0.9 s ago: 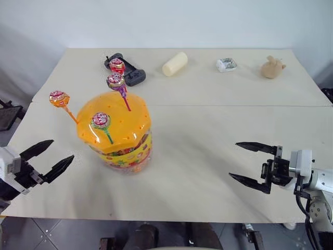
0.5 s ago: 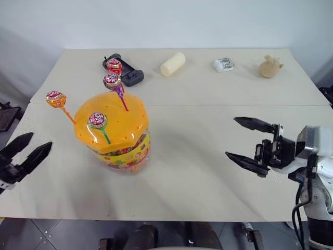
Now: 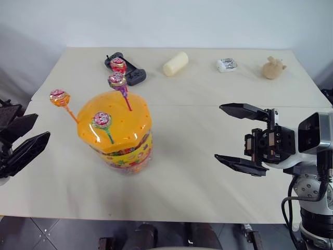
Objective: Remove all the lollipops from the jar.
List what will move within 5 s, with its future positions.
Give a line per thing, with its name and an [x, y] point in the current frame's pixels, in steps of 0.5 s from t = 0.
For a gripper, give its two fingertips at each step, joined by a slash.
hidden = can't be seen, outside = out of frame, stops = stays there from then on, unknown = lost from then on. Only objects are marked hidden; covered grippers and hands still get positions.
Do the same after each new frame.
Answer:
orange lollipop: [63, 103] [53, 105] [40, 132] [28, 160] [19, 172] [16, 175] [13, 178] [14, 179] [12, 182] hidden [8, 184]
purple lollipop: [119, 86] [110, 87] [109, 87] [108, 87] [107, 87] [104, 79] [101, 71] [133, 48] [223, 120] [229, 151] [228, 155]
red lollipop: [119, 69] [111, 70] [110, 70] [109, 69] [108, 69] [104, 70] [100, 71] [100, 71] [96, 73] [91, 73] [93, 73]
green lollipop: [103, 123] [94, 126] [93, 126] [92, 126] [91, 127] [87, 128] [83, 129] [84, 129] [79, 132] [74, 132] [75, 133]
left gripper: [38, 115]/[50, 132] [72, 105]/[74, 117] [54, 135]/[59, 142] [36, 165]/[44, 168] [16, 174]/[29, 176] [15, 159]/[26, 167] [15, 145]/[23, 158] [21, 132]/[26, 152] [46, 153]/[48, 184] [51, 156]/[55, 186] [19, 148]/[27, 167]
right gripper: [219, 107]/[214, 155] [217, 104]/[212, 151] [212, 114]/[212, 159] [208, 123]/[213, 168] [205, 127]/[213, 169] [169, 104]/[171, 137] [132, 81]/[129, 104] [133, 51]/[127, 62] [221, 122]/[220, 126] [220, 126]/[221, 137] [145, 89]/[142, 103]

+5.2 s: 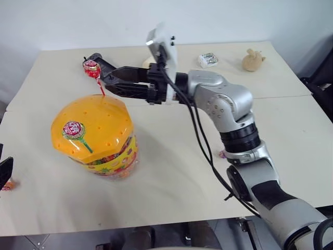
red lollipop: [94, 72] [104, 68] [188, 66] [235, 143] [223, 138] [217, 140] hidden hidden [214, 137] [213, 136] [212, 136]
green lollipop: [75, 133] [71, 137] [77, 136] [66, 136] [65, 136] [73, 136] [69, 139] [80, 118] [158, 46] [257, 132] [262, 144]
left gripper: [3, 144]/[12, 157] [15, 141]/[24, 158] [46, 138]/[48, 167] [56, 156]/[51, 188] [49, 155]/[50, 182] [26, 160]/[34, 177] [29, 158]/[37, 176] [34, 153]/[42, 174] [50, 145]/[55, 174] [67, 158]/[70, 189] [45, 148]/[54, 167]
right gripper: [110, 73]/[105, 86] [106, 75]/[102, 80] [185, 71]/[182, 76] [236, 142]/[234, 149] [206, 130]/[207, 156] [121, 122]/[133, 157] [96, 135]/[101, 154] [85, 126]/[85, 133] [153, 65]/[151, 71] [258, 131]/[256, 136] [261, 119]/[255, 136]

